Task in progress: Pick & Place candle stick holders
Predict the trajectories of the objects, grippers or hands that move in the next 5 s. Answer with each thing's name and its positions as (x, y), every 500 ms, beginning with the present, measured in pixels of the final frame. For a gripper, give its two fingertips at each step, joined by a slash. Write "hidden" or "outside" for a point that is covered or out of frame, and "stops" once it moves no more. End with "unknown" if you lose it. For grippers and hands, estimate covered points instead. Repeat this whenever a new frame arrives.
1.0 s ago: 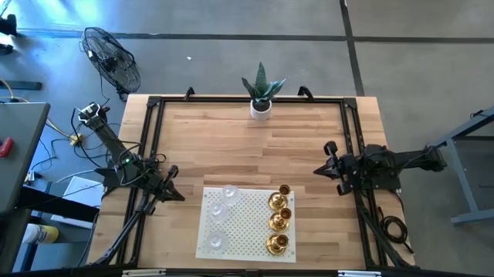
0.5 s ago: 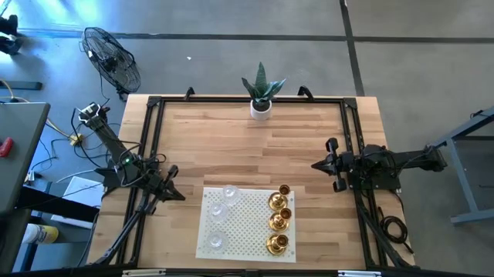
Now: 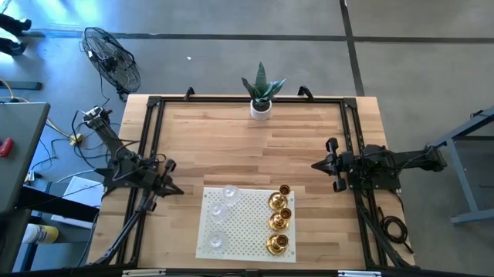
robot's left gripper: (184, 195)/(184, 195) (181, 190)/(181, 190) (181, 189)/(181, 189) (185, 188)/(185, 188) (192, 176)/(192, 176) (194, 172)/(194, 172) (196, 163)/(196, 163) stops

